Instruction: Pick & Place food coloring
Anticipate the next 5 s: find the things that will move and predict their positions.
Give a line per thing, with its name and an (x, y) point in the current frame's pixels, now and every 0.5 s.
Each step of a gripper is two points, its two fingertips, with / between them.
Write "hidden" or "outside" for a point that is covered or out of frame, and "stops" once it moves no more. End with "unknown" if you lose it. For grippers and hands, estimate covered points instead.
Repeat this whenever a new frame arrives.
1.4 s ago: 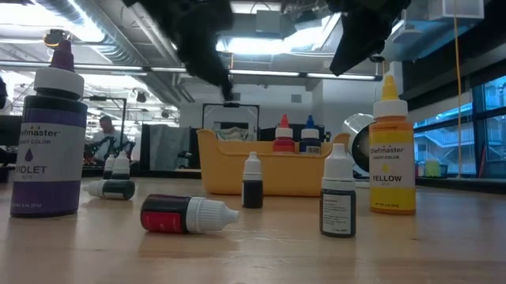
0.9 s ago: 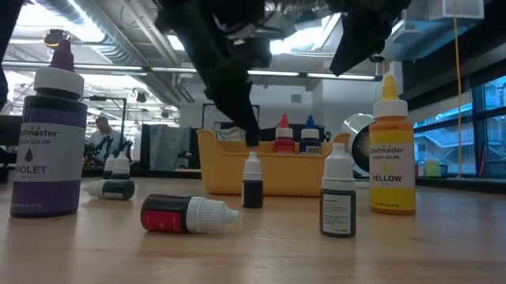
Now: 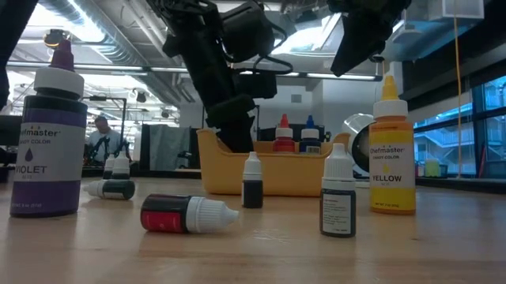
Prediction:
small dark dropper bottle: (110, 171) (110, 171) (110, 171) (110, 171) (110, 171) (110, 171) (109, 171) (141, 144) (204, 110) (228, 120) hidden
robot's left gripper: (252, 166)/(253, 167) (251, 166)/(253, 168) (222, 127)/(222, 126) (122, 135)/(125, 135) (116, 146)/(122, 145) (111, 150)/(124, 149) (105, 171)/(115, 172) (127, 159)/(131, 159) (212, 89)/(215, 86) (235, 142)/(238, 141) (233, 162)/(236, 162)

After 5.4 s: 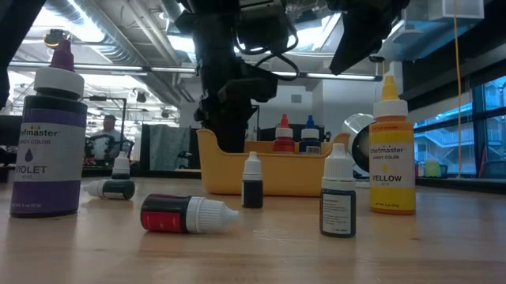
pink food coloring bottle: hidden hidden hidden hidden hidden hidden hidden (450, 46) (343, 89) (319, 119) (316, 145)
robot's left gripper: (233, 162)/(237, 162) (232, 162)/(236, 162) (230, 163)/(236, 163) (245, 129)/(252, 126) (256, 120)/(262, 116) (263, 74)/(269, 68) (262, 53)/(269, 46) (237, 15)/(242, 5) (213, 23)/(216, 12) (210, 22)/(213, 9) (209, 19)/(211, 5)
robot's right gripper: (331, 71)/(333, 75) (394, 22)/(387, 35) outside outside outside outside outside (457, 21)/(443, 32) (327, 59)/(324, 63) (308, 132)/(307, 131) (307, 145)/(306, 142)

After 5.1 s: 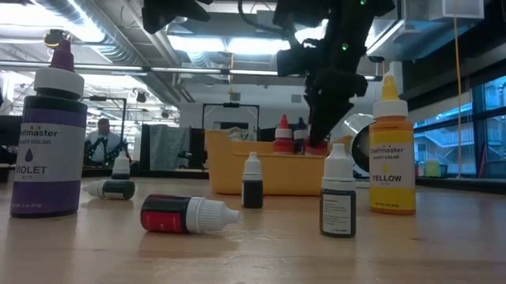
pink food coloring bottle: (315, 150) (317, 151) (312, 152) (314, 151) (316, 151) (313, 152) (309, 152) (305, 152) stops
yellow food coloring bottle: (391, 148) (391, 148) (391, 148) (391, 148) (387, 147) (367, 147) (365, 147) (364, 147) (361, 147) (357, 146) (353, 146)
robot's left gripper: (208, 18)/(210, 5) (209, 19)/(211, 6) (208, 15)/(209, 1) (216, 8)/outside (215, 9)/outside stops
robot's right gripper: (311, 146)/(309, 143) (299, 121)/(297, 118) (331, 59)/(322, 67) (335, 95)/(321, 96) (338, 139)/(322, 131) (325, 155)/(313, 143) (315, 147)/(310, 141) (309, 140)/(307, 139) (318, 147)/(312, 141) (316, 148)/(302, 132) (308, 157)/(292, 140)

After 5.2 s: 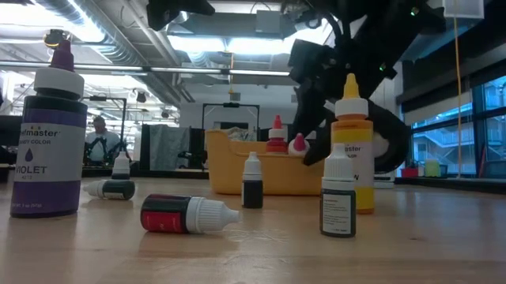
pink food coloring bottle: (300, 152) (300, 152) (300, 151) (302, 153) (306, 155) (308, 155) (310, 152) (313, 124) (315, 121) (315, 134) (316, 149)
red food coloring bottle: (277, 152) (272, 151) (267, 151) (271, 151) (277, 152) (289, 152) stops
yellow plastic bin: (278, 165) (278, 163) (278, 162) (280, 163) (282, 165) (288, 165) stops
robot's left gripper: (214, 12)/outside (209, 18)/(211, 5) (209, 18)/(211, 5) (209, 18)/(211, 5) (209, 18)/(211, 5) (208, 20)/(210, 7) (203, 27)/(205, 14) (203, 28)/(205, 16) (204, 30)/(207, 20) stops
robot's right gripper: (304, 164)/(289, 147) (298, 157)/(290, 147) (297, 157)/(290, 147) (298, 159)/(290, 149) (301, 161)/(291, 152) (299, 160)/(294, 155) (291, 150)/(287, 147) (285, 100)/(284, 99) (294, 83)/(295, 84) (299, 100)/(302, 101) (302, 115)/(305, 116)

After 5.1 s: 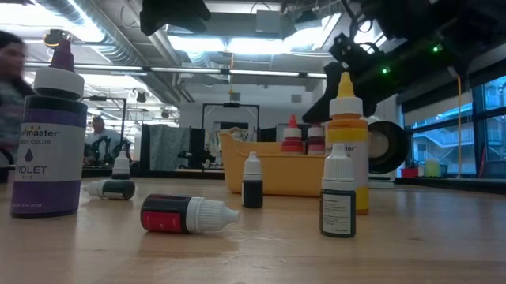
pink food coloring bottle: (316, 151) (316, 152) (315, 152) (314, 152) (314, 152) (314, 152) (311, 152) (305, 151) (300, 152) (305, 152) (305, 152)
red food coloring bottle: (292, 152) (292, 152) (291, 152) (291, 152) (291, 152) (291, 152) (289, 151) (285, 148) (280, 151) stops
robot's right gripper: (302, 120)/(305, 121) (297, 115)/(301, 116) (299, 93)/(297, 95) (342, 113)/(339, 113) (336, 108)/(326, 111) (324, 135)/(309, 130) (324, 175)/(307, 168) (326, 183)/(310, 176) (322, 182)/(314, 179) (321, 169)/(301, 163) (327, 166)/(302, 160)

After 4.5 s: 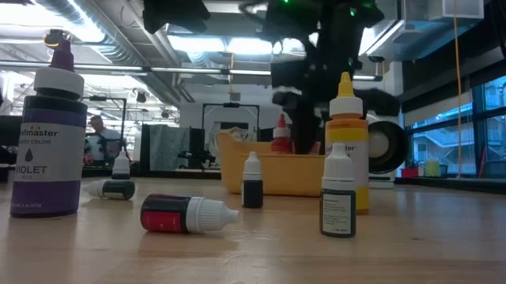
blue food coloring bottle: hidden hidden hidden hidden hidden hidden hidden (297, 119) (318, 51) (358, 74) (384, 115)
robot's right gripper: (321, 169)/(301, 163) (327, 166)/(302, 160) (319, 182)/(300, 176) (316, 185)/(296, 179) (323, 184)/(303, 179) (319, 183)/(305, 179) (318, 180)/(305, 176) (292, 133)/(281, 131) (299, 22)/(297, 27) (351, 48)/(353, 53) (381, 96)/(385, 101)

